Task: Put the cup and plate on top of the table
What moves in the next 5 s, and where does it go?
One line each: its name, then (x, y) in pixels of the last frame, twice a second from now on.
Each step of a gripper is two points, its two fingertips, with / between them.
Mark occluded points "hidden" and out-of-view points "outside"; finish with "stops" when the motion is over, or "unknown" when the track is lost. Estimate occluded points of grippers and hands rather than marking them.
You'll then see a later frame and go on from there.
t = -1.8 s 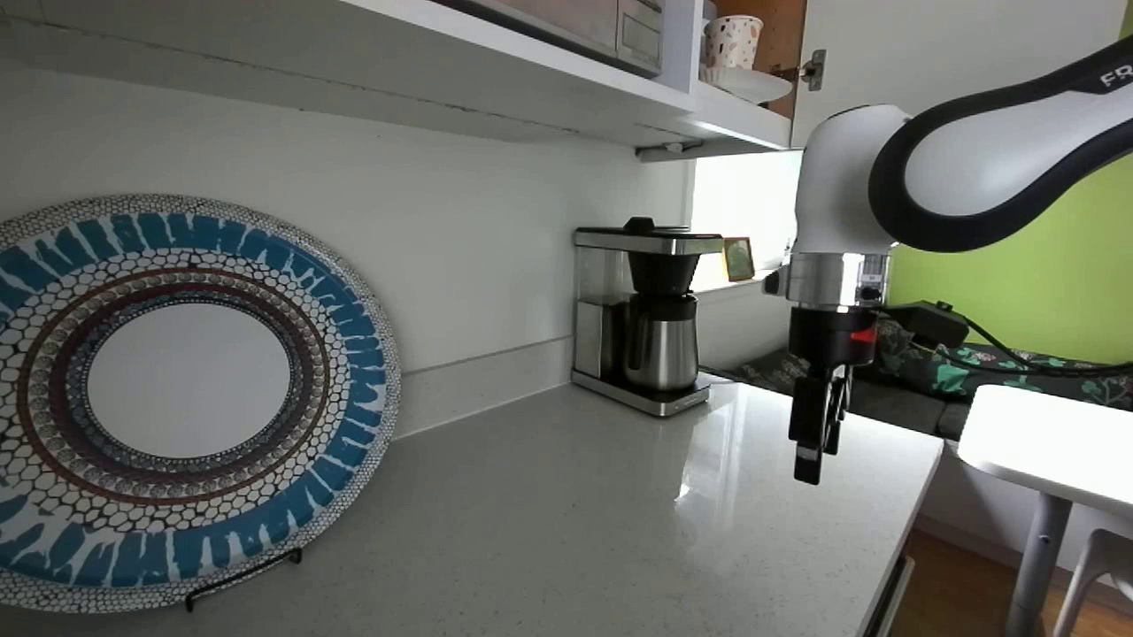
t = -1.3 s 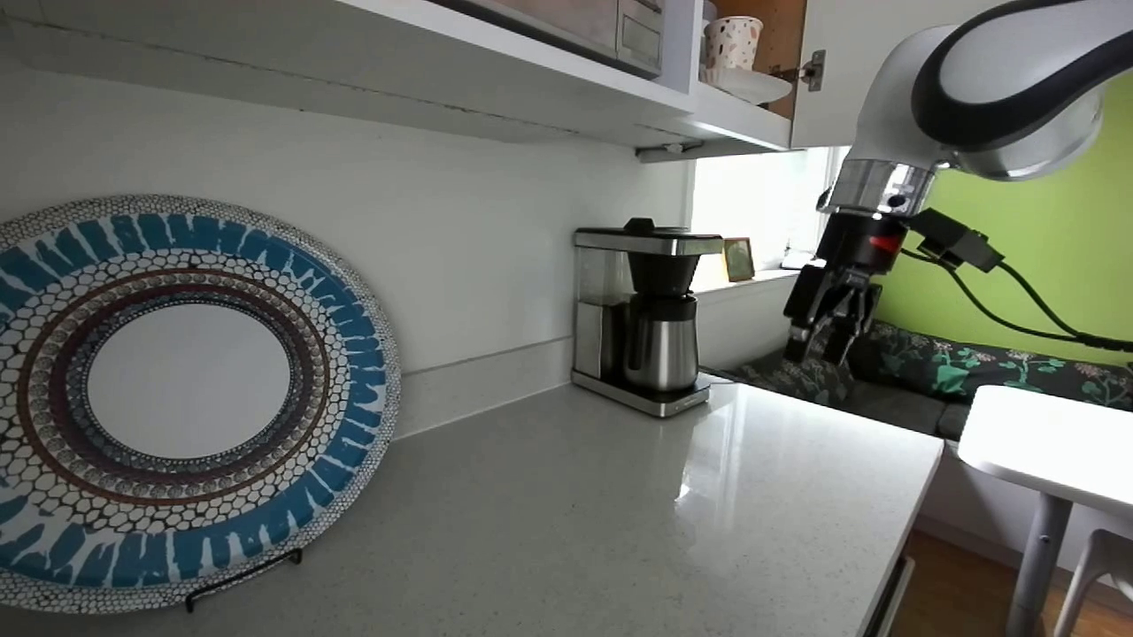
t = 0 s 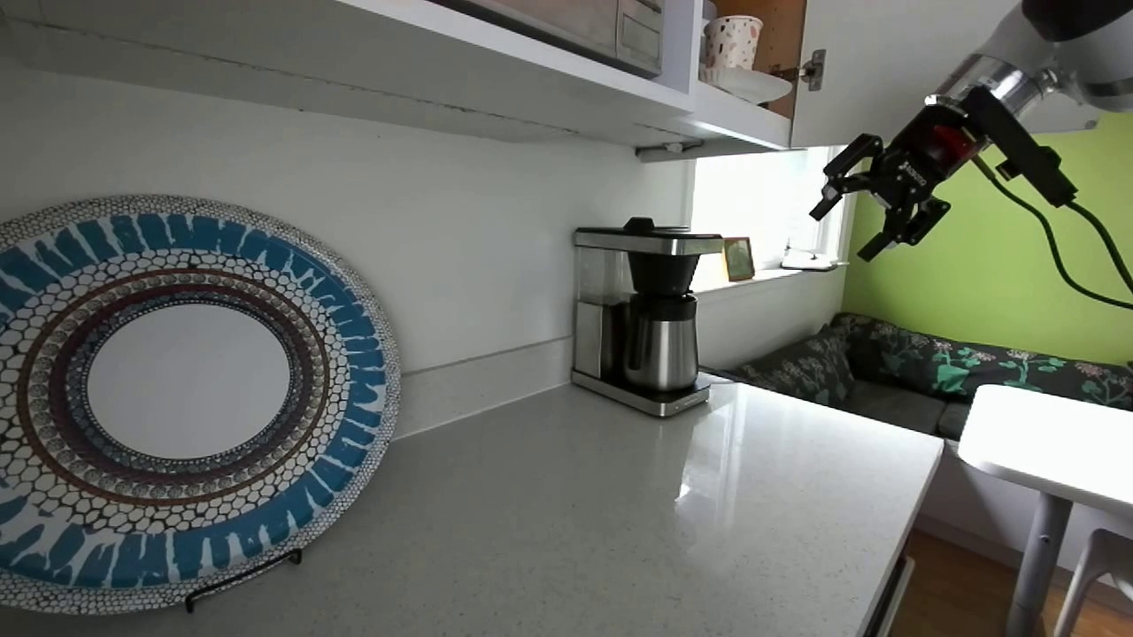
gripper: (859, 258)/(813, 222) (877, 217)/(835, 177) (920, 161)/(880, 116) (915, 136)/(877, 89) (871, 109)/(842, 55) (836, 99)/(812, 43) (817, 112)/(791, 59) (794, 116)/(777, 80) (778, 107)/(772, 95) (783, 115)/(765, 76) (770, 107)/(759, 83)

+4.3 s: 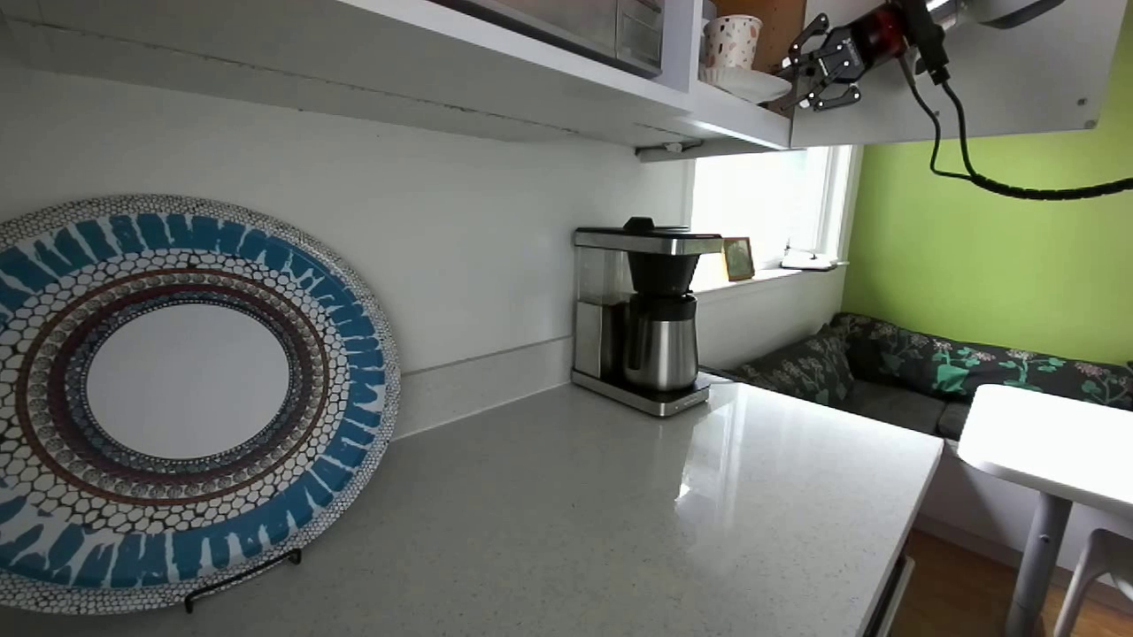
speckled paper cup: (733, 50) (732, 50) (731, 50) (731, 49) (729, 46) (728, 42) (737, 38) (745, 34) (755, 29) (771, 25) (787, 19)
white paper plate: (740, 83) (740, 84) (740, 85) (740, 82) (738, 77) (737, 74) (744, 73) (751, 72) (759, 70) (771, 66) (782, 62)
gripper: (781, 110)/(769, 85) (779, 114)/(762, 75) (763, 101)/(760, 93) (762, 101)/(762, 100) (761, 94)/(761, 93) (761, 93)/(760, 92) (766, 94)/(766, 93) (778, 93)/(778, 92) (790, 86)/(790, 85) (806, 81)/(806, 80) (824, 78)/(824, 77)

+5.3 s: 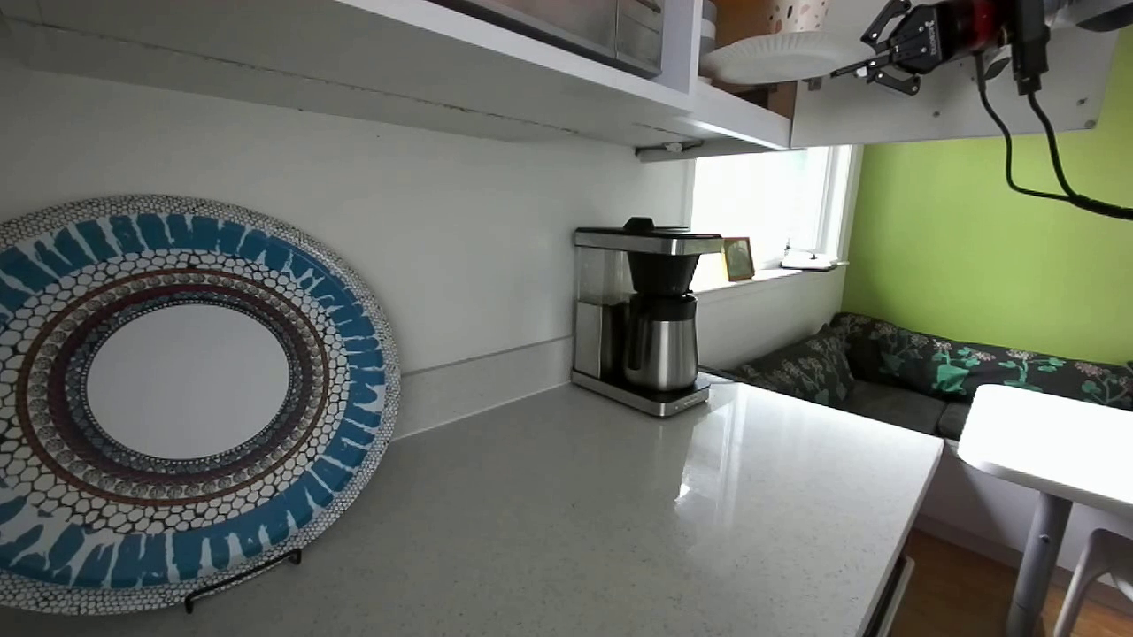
speckled paper cup: (797, 16) (814, 10) (836, 7) (847, 6) (858, 11) (868, 27) (876, 46) (870, 84) (867, 117) (865, 144) (864, 172)
white paper plate: (790, 58) (805, 55) (823, 53) (836, 54) (847, 61) (855, 77) (862, 97) (864, 134) (866, 166) (865, 193) (864, 219)
gripper: (832, 75)/(832, 75) (851, 74)/(851, 73) (870, 78)/(870, 77) (883, 80)/(883, 79) (894, 87)/(894, 86) (904, 100)/(904, 99) (907, 120)/(907, 120) (908, 152)/(908, 151) (904, 183)/(904, 182) (901, 208)/(901, 207) (899, 233)/(899, 233)

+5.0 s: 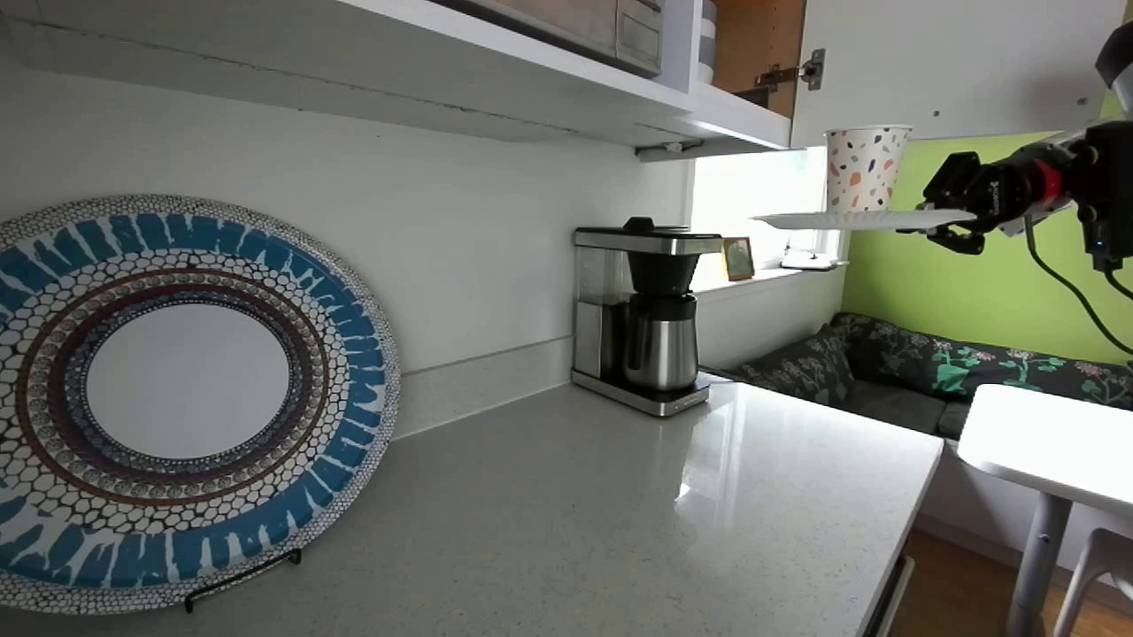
speckled paper cup: (864, 172) (862, 179) (855, 192) (834, 238) (834, 272) (838, 303) (847, 331) (855, 359) (854, 374) (852, 390) (852, 406)
white paper plate: (864, 219) (862, 227) (857, 238) (834, 280) (834, 313) (838, 344) (848, 372) (857, 399) (857, 415) (858, 431) (858, 447)
gripper: (899, 233)/(899, 233) (898, 239)/(898, 238) (892, 248)/(892, 248) (871, 289)/(871, 289) (865, 323)/(865, 322) (869, 351)/(869, 351) (879, 378)/(879, 377) (889, 402)/(889, 402) (894, 418)/(894, 417) (893, 431)/(893, 430) (892, 441)/(892, 440)

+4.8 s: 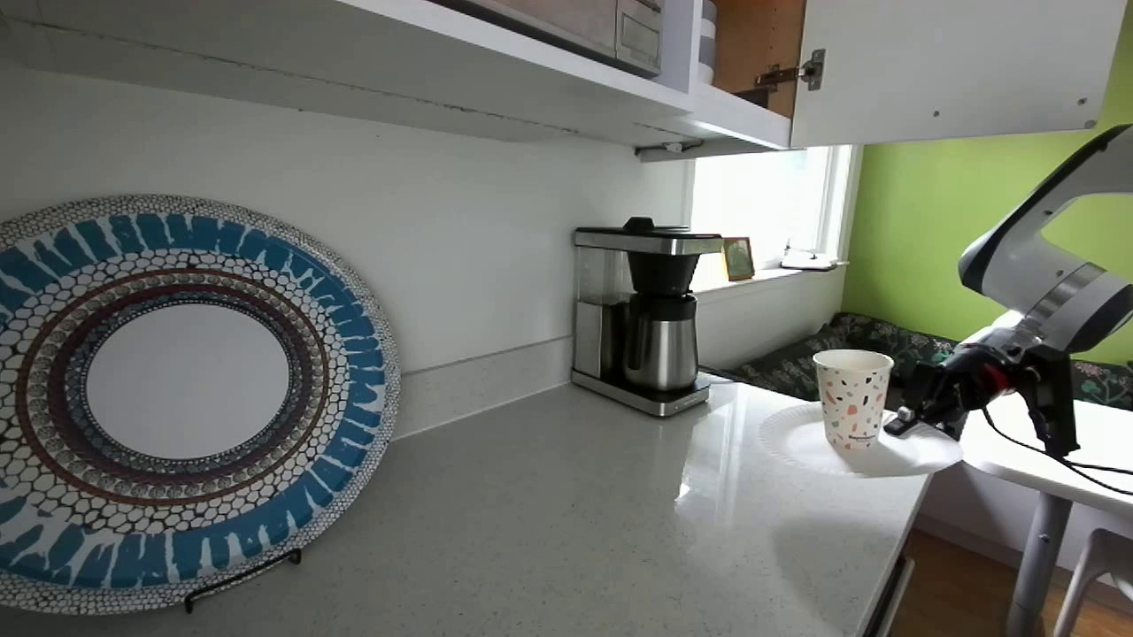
speckled paper cup: (852, 400) (852, 414) (849, 428) (841, 440) stops
white paper plate: (859, 441) (857, 457) (855, 472) (850, 484) (842, 488) stops
gripper: (892, 437)/(892, 437) (891, 450)/(891, 449) (887, 466)/(887, 465) (882, 474)/(882, 473) (875, 478)/(875, 478) (872, 480)/(872, 479) (873, 483)/(870, 474) (871, 477)/(861, 444) (873, 473)/(861, 429) (881, 466)/(869, 423) (890, 443)/(874, 405)

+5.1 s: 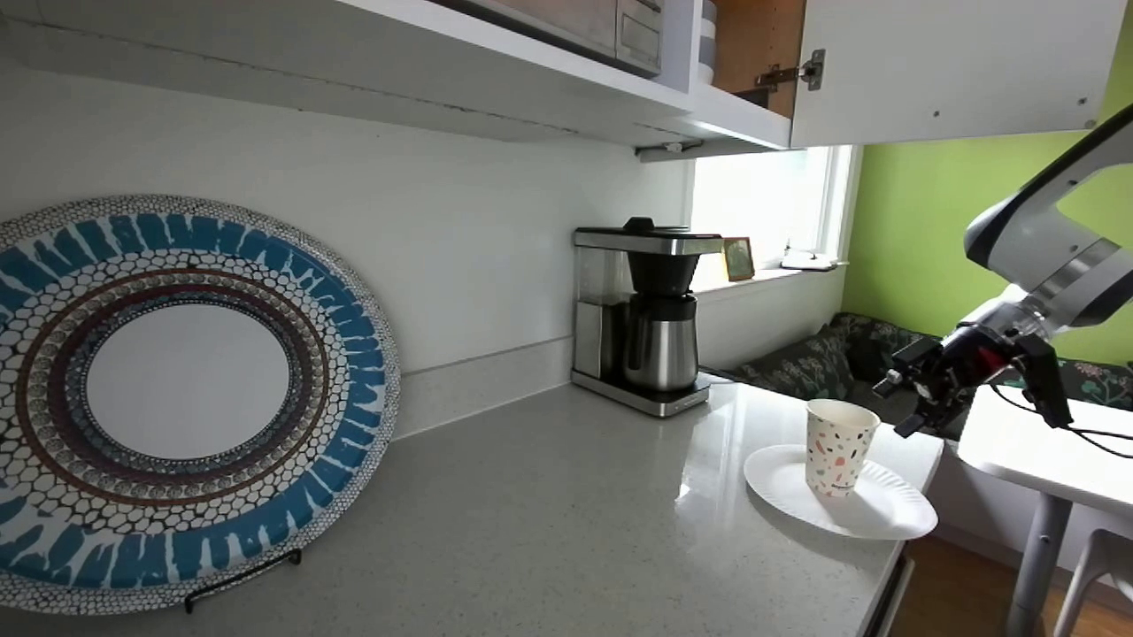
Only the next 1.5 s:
gripper: (897, 435)/(878, 399) (927, 399)/(895, 372) (949, 366)/(908, 350) (964, 321)/(929, 325)

